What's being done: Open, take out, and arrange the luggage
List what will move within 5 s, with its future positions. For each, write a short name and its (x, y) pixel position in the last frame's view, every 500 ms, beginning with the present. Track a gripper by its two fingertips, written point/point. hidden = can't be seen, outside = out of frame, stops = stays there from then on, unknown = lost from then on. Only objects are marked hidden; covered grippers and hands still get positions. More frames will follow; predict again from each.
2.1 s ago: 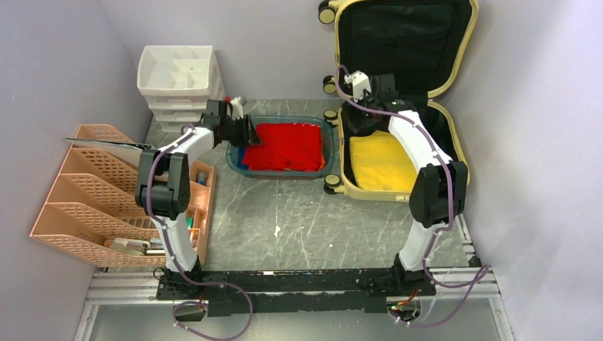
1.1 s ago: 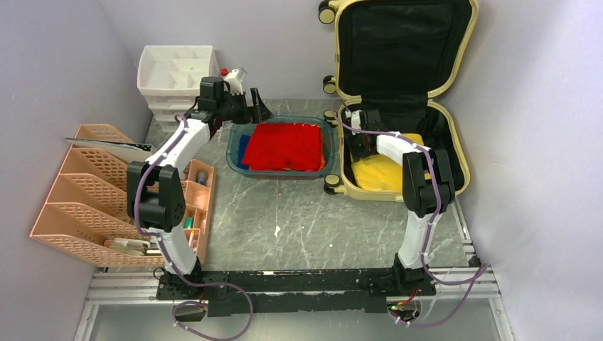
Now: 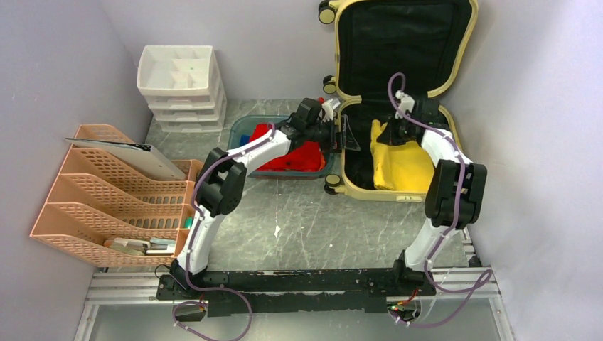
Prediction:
yellow folded cloth: (403, 160) (401, 158) (396, 157) (382, 155) (379, 155) (376, 155) (362, 150) (349, 145) (341, 143) (337, 142) (335, 140)
robot's left gripper: (344, 152)/(360, 149) (353, 151)/(371, 150) (348, 145)/(370, 151) (352, 135)/(374, 143) (346, 140)/(369, 148) (343, 144)/(365, 150) (350, 145)/(358, 147) (338, 142)/(340, 142) (315, 139)/(317, 139) (317, 137)/(319, 137) (322, 133)/(324, 133)
robot's right gripper: (379, 139)/(379, 139) (376, 136)/(377, 136) (370, 133)/(371, 133) (356, 127)/(357, 127) (350, 126)/(351, 126) (347, 125)/(348, 125) (342, 120)/(343, 120) (336, 113)/(353, 111) (352, 118)/(371, 114) (377, 132)/(398, 133) (379, 145)/(401, 147)

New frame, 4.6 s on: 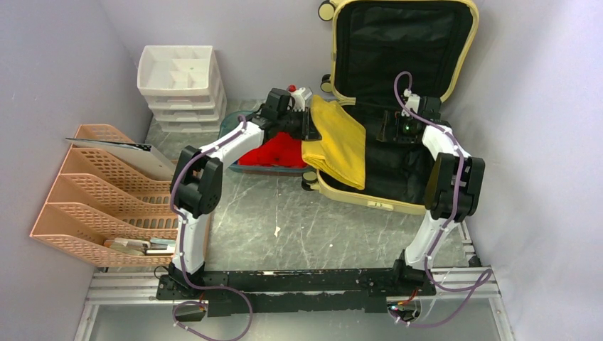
yellow folded cloth: (335, 142) (334, 139) (316, 130) (292, 129) (275, 129) (272, 130) stops
robot's left gripper: (317, 136)/(320, 137) (322, 131)/(324, 131) (294, 126)/(296, 126) (256, 128)/(258, 127) (248, 133)/(253, 133) (237, 126)/(251, 127) (235, 141)/(249, 142) (229, 134)/(248, 135) (264, 104)/(272, 107) (267, 128)/(272, 129) (264, 125)/(277, 129)

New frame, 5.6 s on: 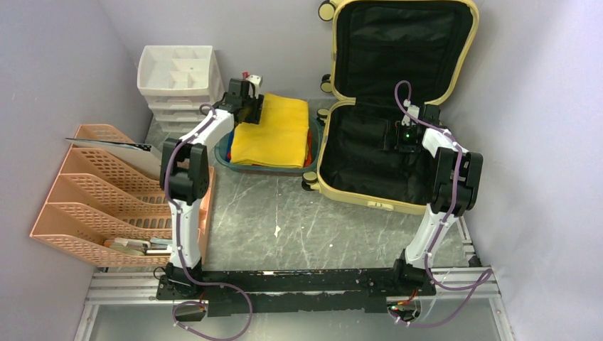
robot's left gripper: (246, 115)/(259, 118) (245, 116)/(261, 119) (243, 102)/(262, 108) (246, 121)/(265, 128) (236, 126)/(256, 128) (232, 132)/(250, 133) (235, 138)/(252, 138) (239, 136)/(242, 136) (242, 133)/(242, 133) (247, 125)/(248, 125) (246, 129)/(254, 126)
robot's right gripper: (379, 148)/(399, 150) (375, 134)/(396, 132) (307, 108)/(322, 96) (287, 123)/(306, 118) (292, 133)/(311, 129) (294, 135)/(310, 130) (293, 137)/(309, 131) (292, 137)/(308, 132) (291, 136)/(308, 125) (263, 155)/(272, 131) (260, 157)/(269, 132)

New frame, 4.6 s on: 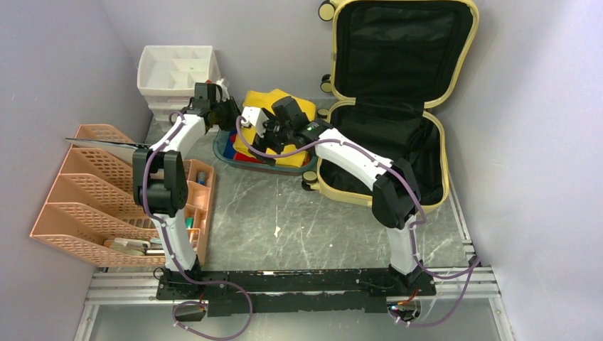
robot's right gripper: (258, 159)/(266, 134) (260, 157)/(269, 132) (261, 157)/(270, 133) (262, 157)/(271, 133) (261, 160)/(270, 136) (248, 165)/(259, 141) (244, 164)/(258, 142) (240, 162)/(256, 141) (240, 161)/(256, 141) (239, 162)/(255, 142) (238, 147)/(257, 130)

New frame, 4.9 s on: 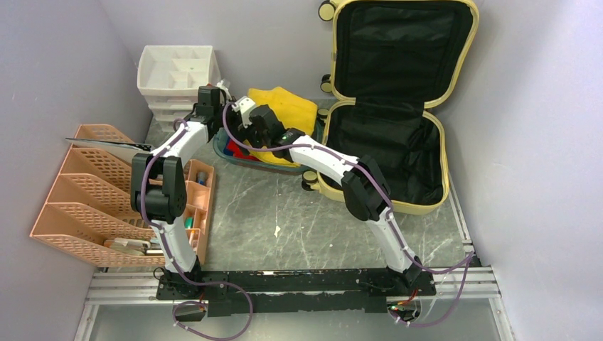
yellow folded cloth: (280, 125) (280, 125) (280, 125) (280, 125) (280, 126) (280, 127) (279, 129) (278, 132) (278, 134) (280, 134) (284, 108)
robot's left gripper: (256, 123)/(256, 123) (256, 123)/(256, 123) (256, 123)/(256, 123) (256, 123)/(256, 123) (251, 125)/(259, 120) (232, 99)/(248, 94) (232, 85)/(242, 105) (261, 99)/(261, 126) (255, 117)/(251, 143) (252, 125)/(252, 129) (255, 99)/(255, 102)
robot's right gripper: (238, 146)/(258, 130) (235, 150)/(254, 132) (238, 148)/(257, 130) (241, 152)/(258, 136) (252, 146)/(253, 145) (261, 138)/(263, 135) (274, 130)/(276, 127) (279, 135)/(280, 132) (284, 133)/(285, 130) (285, 134)/(285, 130) (290, 104)/(292, 101)

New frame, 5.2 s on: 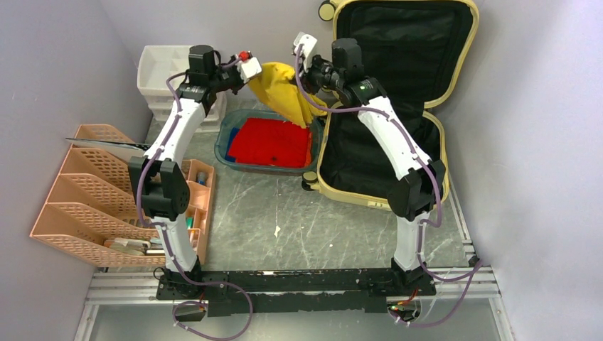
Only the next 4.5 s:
yellow folded cloth: (285, 92) (284, 81) (281, 92) (279, 103) (280, 131) (273, 131) (276, 118) (280, 95) (279, 97) (274, 112)
robot's left gripper: (253, 72)/(254, 75) (250, 58)/(252, 61) (249, 84)/(250, 87) (245, 95)/(247, 98) (246, 127)/(247, 131) (246, 146)/(247, 150) (242, 108)/(244, 111) (245, 63)/(247, 66) (244, 91)/(246, 94) (245, 108)/(246, 111)
robot's right gripper: (293, 78)/(295, 75) (292, 67)/(295, 64) (292, 90)/(294, 87) (291, 98)/(292, 94) (293, 130)/(293, 127) (293, 150)/(292, 147) (290, 110)/(290, 107) (292, 67)/(294, 64) (289, 92)/(291, 89) (292, 114)/(293, 110)

